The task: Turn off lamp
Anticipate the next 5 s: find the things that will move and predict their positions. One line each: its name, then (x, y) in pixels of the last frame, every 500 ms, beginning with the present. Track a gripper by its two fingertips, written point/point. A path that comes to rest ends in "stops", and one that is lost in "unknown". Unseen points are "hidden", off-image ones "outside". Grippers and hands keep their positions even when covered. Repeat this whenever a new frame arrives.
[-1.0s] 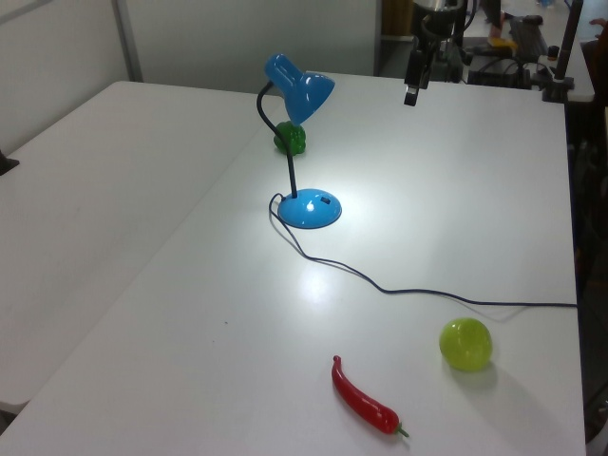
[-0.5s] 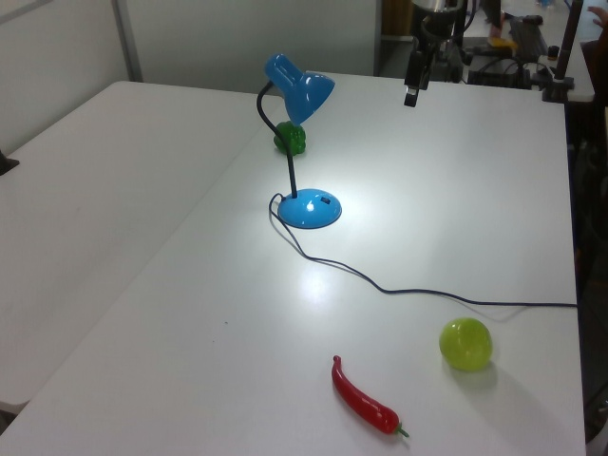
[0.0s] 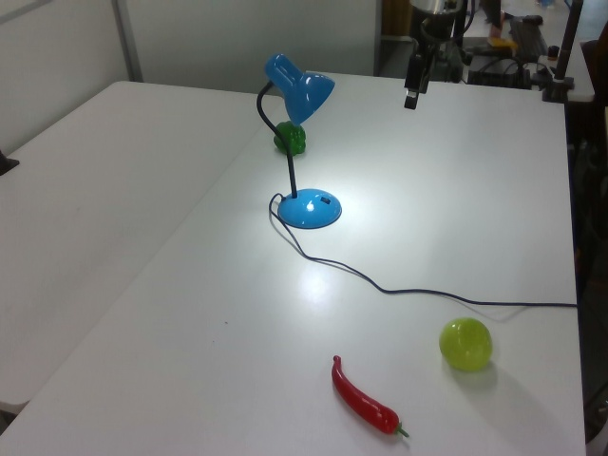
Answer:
gripper: (419, 93)/(409, 107) (413, 107)/(412, 109) (404, 117)/(404, 117) (379, 144)/(379, 145) (357, 162)/(357, 162) (338, 179)/(337, 179) (332, 190)/(331, 191) (327, 197)/(327, 197) (324, 198)/(324, 199) (325, 201)/(324, 201) (334, 208)/(333, 209)

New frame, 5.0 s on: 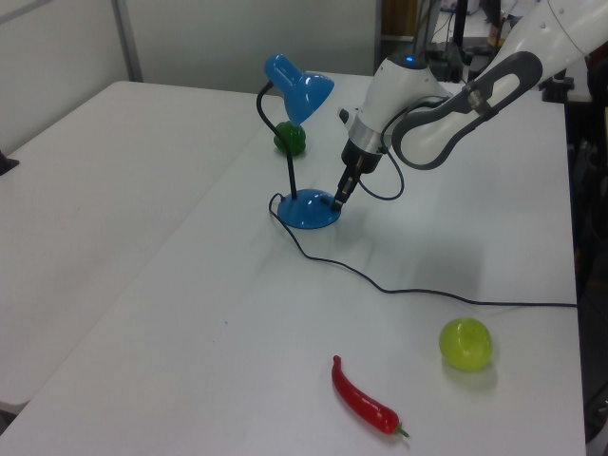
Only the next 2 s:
gripper: (333, 208)/(333, 208) (357, 207)/(357, 208) (392, 170)/(388, 182) (422, 114)/(413, 130) (435, 85)/(422, 98)

